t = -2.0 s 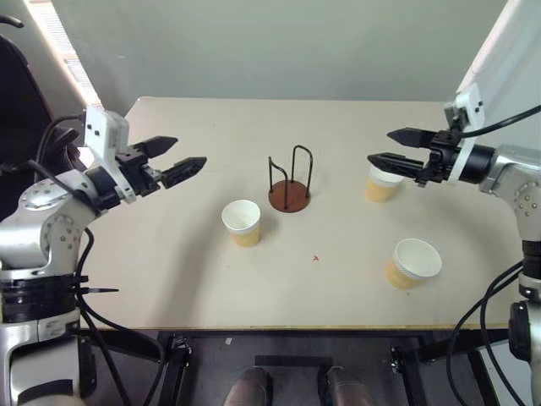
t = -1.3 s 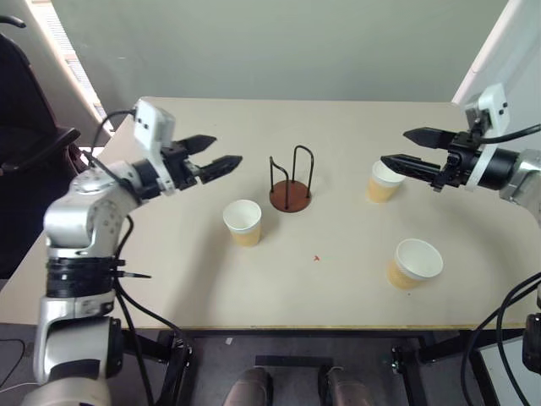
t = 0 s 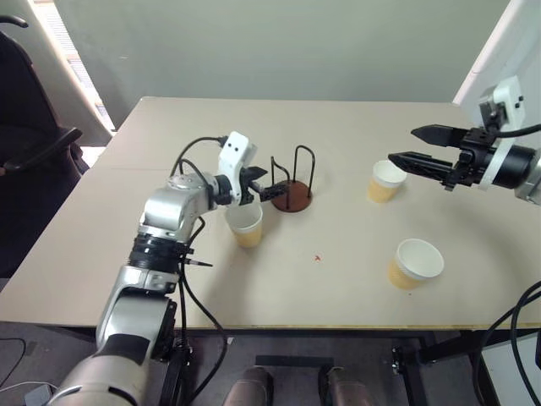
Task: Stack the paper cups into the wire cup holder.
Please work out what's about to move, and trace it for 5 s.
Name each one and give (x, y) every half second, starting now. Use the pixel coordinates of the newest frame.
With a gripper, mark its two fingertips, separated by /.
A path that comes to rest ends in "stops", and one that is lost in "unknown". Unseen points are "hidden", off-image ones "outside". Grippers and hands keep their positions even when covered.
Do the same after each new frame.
wire cup holder with wooden base: (291, 184) (291, 184) (298, 182) (309, 184) (336, 209) (333, 241) stops
left gripper: (268, 172)/(290, 187) (285, 167)/(304, 186) (304, 170)/(309, 173) (315, 173)/(319, 176) (342, 197)/(345, 201) (341, 233)/(342, 241) (334, 225)/(340, 261) (303, 225)/(304, 264) (260, 204)/(265, 242) (250, 161)/(260, 199) (251, 154)/(263, 190)
right gripper: (410, 132)/(387, 156) (407, 134)/(385, 158) (409, 137)/(386, 162) (413, 138)/(390, 163) (455, 137)/(431, 166) (440, 157)/(420, 188) (411, 181)/(400, 219) (397, 185)/(390, 222) (393, 162)/(386, 200) (403, 146)/(392, 182) (401, 151)/(388, 183)

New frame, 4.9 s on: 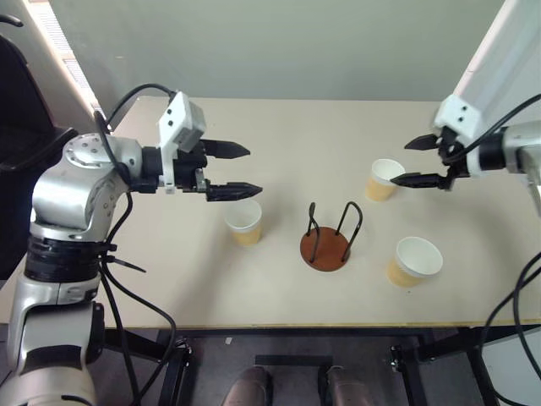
yellow and white paper cup: (384, 179) (384, 179) (385, 179) (390, 153) (368, 182) (346, 211) (328, 234) stops
yellow and white paper cup: (243, 222) (243, 222) (243, 222) (243, 222) (243, 222) (242, 222) (242, 222) (242, 222) (242, 222) (244, 222) (259, 207)
left gripper: (250, 153)/(263, 189) (252, 157)/(264, 194) (250, 165)/(256, 202) (247, 170)/(248, 208) (250, 170)/(252, 209) (254, 171)/(256, 209) (256, 168)/(260, 208) (240, 195)/(237, 236) (238, 206)/(234, 248) (251, 221)/(249, 241) (259, 214)/(261, 222)
right gripper: (404, 147)/(390, 180) (388, 164)/(380, 195) (387, 171)/(380, 191) (393, 155)/(386, 166) (369, 172)/(368, 188) (345, 189)/(350, 209) (329, 192)/(336, 215) (339, 166)/(343, 189) (339, 159)/(342, 183) (339, 163)/(342, 187) (353, 174)/(356, 198)

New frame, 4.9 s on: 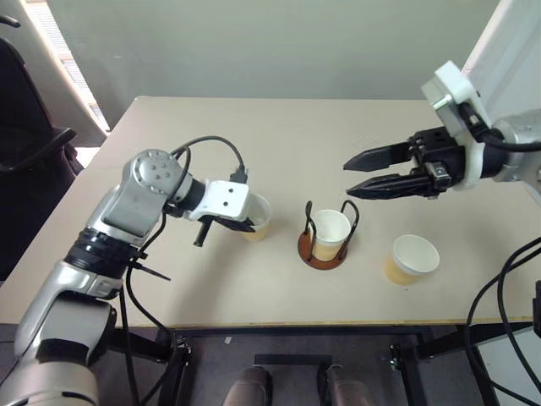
wire cup holder with wooden base: (325, 239) (328, 239) (330, 239) (342, 239) (352, 239) (355, 239) (357, 240) (360, 241) (360, 241) (355, 238) (355, 238)
yellow and white paper cup: (328, 234) (331, 234) (335, 236) (346, 236) (357, 235) (359, 236) (360, 237) (363, 238) (363, 238) (358, 235) (358, 235)
yellow and white paper cup: (254, 217) (280, 167) (325, 189) (343, 187) (361, 185) (371, 189) (373, 212) (366, 232) (366, 232) (361, 230) (361, 230)
yellow and white paper cup: (412, 260) (414, 260) (417, 261) (420, 263) (424, 266) (426, 267) (429, 268) (432, 270) (432, 270) (426, 265) (438, 222)
left gripper: (254, 223)/(256, 231) (278, 175)/(281, 184) (321, 195)/(323, 206) (339, 190)/(340, 203) (357, 187)/(357, 200) (369, 190)/(368, 203) (372, 212)/(370, 225) (393, 158)/(373, 204) (311, 154)/(300, 199) (295, 163)/(283, 209) (293, 166)/(282, 212)
right gripper: (343, 167)/(346, 192) (393, 198)/(395, 221) (402, 191)/(403, 215) (410, 186)/(412, 210) (419, 181)/(419, 207) (423, 186)/(423, 211) (424, 187)/(423, 213) (429, 187)/(424, 211) (414, 248)/(404, 290) (425, 264)/(415, 304) (441, 225)/(428, 250)

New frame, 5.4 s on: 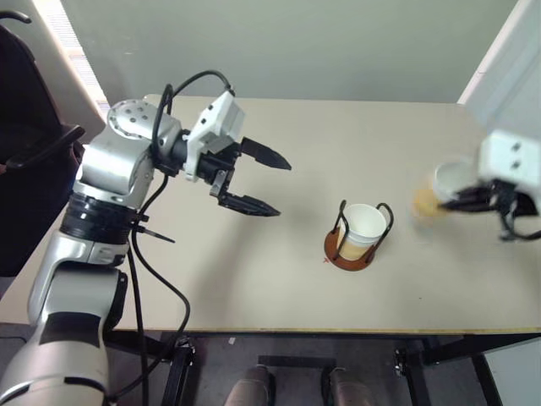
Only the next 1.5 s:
yellow and white paper cup: (447, 189) (416, 173) (378, 195) (366, 216)
right gripper: (453, 194)/(438, 206) (423, 179)/(410, 194) (385, 200)/(378, 215) (368, 200)/(374, 227)

